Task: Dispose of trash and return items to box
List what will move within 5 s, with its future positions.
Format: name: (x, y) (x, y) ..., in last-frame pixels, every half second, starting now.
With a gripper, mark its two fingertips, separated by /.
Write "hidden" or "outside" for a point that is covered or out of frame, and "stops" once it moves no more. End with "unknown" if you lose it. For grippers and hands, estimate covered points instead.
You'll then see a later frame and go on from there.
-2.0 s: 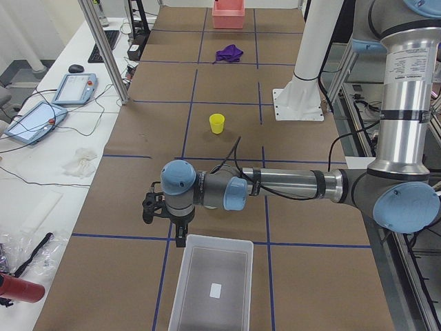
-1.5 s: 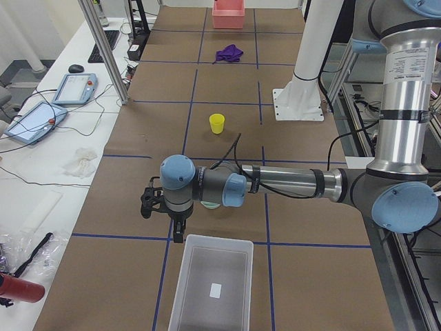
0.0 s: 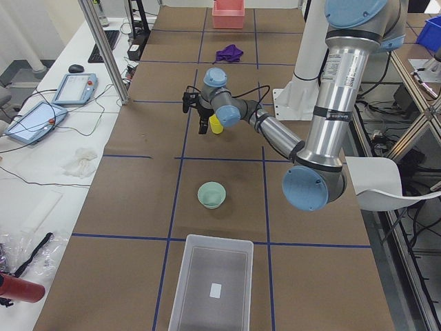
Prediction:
yellow cup: (217, 123) (217, 123) (217, 123) (217, 123) (210, 115) (204, 107) (192, 103) (175, 108) (162, 113) (155, 120) (145, 144)
robot's left gripper: (200, 134)/(201, 118) (209, 135)/(209, 121) (215, 134)/(215, 120) (219, 133)/(219, 122) (218, 126)/(218, 126) (209, 114)/(209, 114) (190, 107)/(190, 106) (170, 110)/(171, 110) (158, 115)/(158, 115) (151, 121)/(151, 120) (139, 136)/(140, 135)
robot's right gripper: (215, 1)/outside (215, 1)/outside (215, 1)/outside (215, 1)/outside (215, 1)/outside (214, 6)/(215, 2) (218, 25)/(219, 20) (225, 44)/(226, 38) (229, 51)/(230, 44) (231, 51)/(231, 46) (231, 49)/(231, 48)

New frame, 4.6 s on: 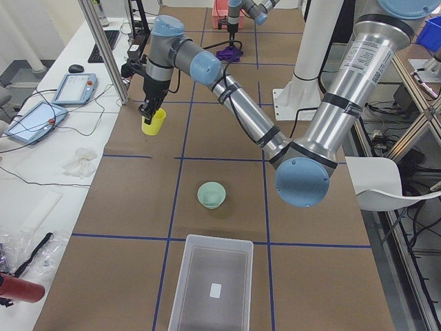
yellow cup: (153, 121) (143, 152) (137, 185) hidden hidden hidden hidden hidden hidden hidden hidden
purple cloth: (229, 54) (228, 49) (227, 44) (226, 30) (224, 18) (223, 7) (223, 4) (223, 4) (223, 4) hidden hidden
robot's left gripper: (148, 124)/(148, 124) (137, 142)/(137, 142) (128, 191)/(129, 190) (171, 237)/(171, 236) (206, 262)/(207, 261) (216, 274)/(216, 273) (217, 272)/(218, 271) (215, 262)/(215, 261) (217, 265)/(217, 264) (217, 266)/(217, 264) (208, 268)/(214, 246)
robot's right gripper: (231, 51)/(231, 46) (231, 47)/(231, 47) (228, 34)/(228, 34) (226, 19)/(226, 18) (225, 0)/outside outside outside outside outside outside outside

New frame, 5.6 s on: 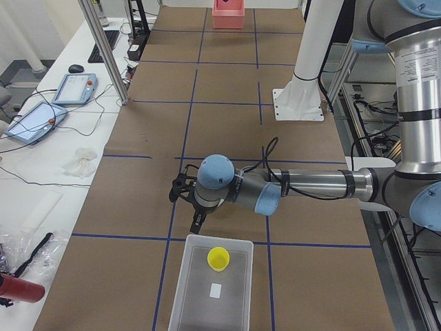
pale green bowl: hidden (212, 195) (212, 195) (212, 195) (212, 195) (212, 195) (212, 195) (209, 193) (204, 195) (186, 221) hidden
purple cloth: hidden (223, 1) (224, 4) (225, 8) (226, 12) stops
robot's left gripper: (195, 228)/(205, 205) (189, 209)/(197, 185) (193, 197)/(200, 176) (209, 200)/(212, 181) (215, 213)/(217, 195) (211, 213)/(213, 197) (214, 203)/(214, 202) (218, 194)/(218, 193) (202, 206)/(202, 205) (177, 232)/(178, 231) (183, 273)/(183, 272)
robot's right gripper: outside outside outside outside outside outside outside outside (227, 1)/outside (220, 5)/(221, 0) (213, 6)/(213, 1)

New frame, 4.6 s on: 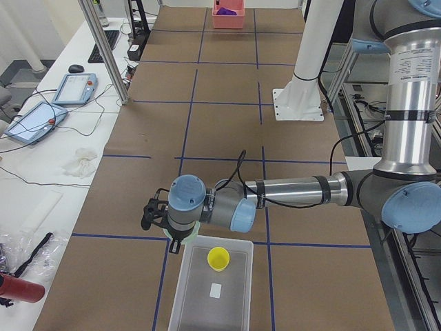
pale green bowl: (181, 228) hidden hidden hidden hidden (209, 312) stops
robot's left gripper: (177, 243)/(177, 242) (186, 281)/(186, 280) (199, 300)/(199, 299) (206, 317)/(206, 316) (205, 329)/(203, 316) (179, 306)/(182, 273) (166, 259)/(175, 231) (169, 224)/(179, 201) (181, 236)/(191, 213) (193, 244)/(201, 220) (193, 243)/(201, 218)

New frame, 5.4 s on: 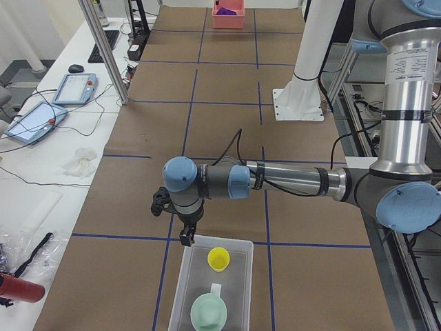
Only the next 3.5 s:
robot's left gripper: (192, 242)/(200, 217) (191, 242)/(199, 217) (191, 242)/(199, 217) (184, 241)/(192, 216) (181, 242)/(189, 217) stops

